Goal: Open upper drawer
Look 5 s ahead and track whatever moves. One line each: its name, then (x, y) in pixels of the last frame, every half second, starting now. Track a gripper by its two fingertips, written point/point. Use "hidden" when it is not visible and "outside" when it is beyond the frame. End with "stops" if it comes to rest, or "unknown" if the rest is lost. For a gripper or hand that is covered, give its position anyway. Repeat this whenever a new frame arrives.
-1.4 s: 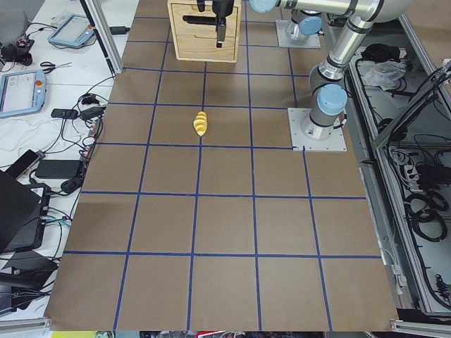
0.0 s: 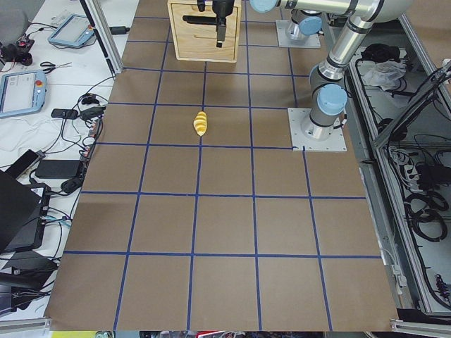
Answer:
wooden upper drawer with black handle: (204, 8) (204, 8) (204, 8) (204, 8) (204, 8) (204, 15) (203, 23) (202, 30) stops
black robot gripper: (219, 48)/(220, 42) (217, 49)/(217, 43) (213, 47)/(214, 41) (209, 40)/(210, 35) (205, 36)/(205, 31) (202, 45)/(202, 40) (199, 55)/(200, 50) (197, 65)/(197, 59) (202, 63)/(203, 57) (208, 60)/(209, 54) (213, 57)/(214, 50)

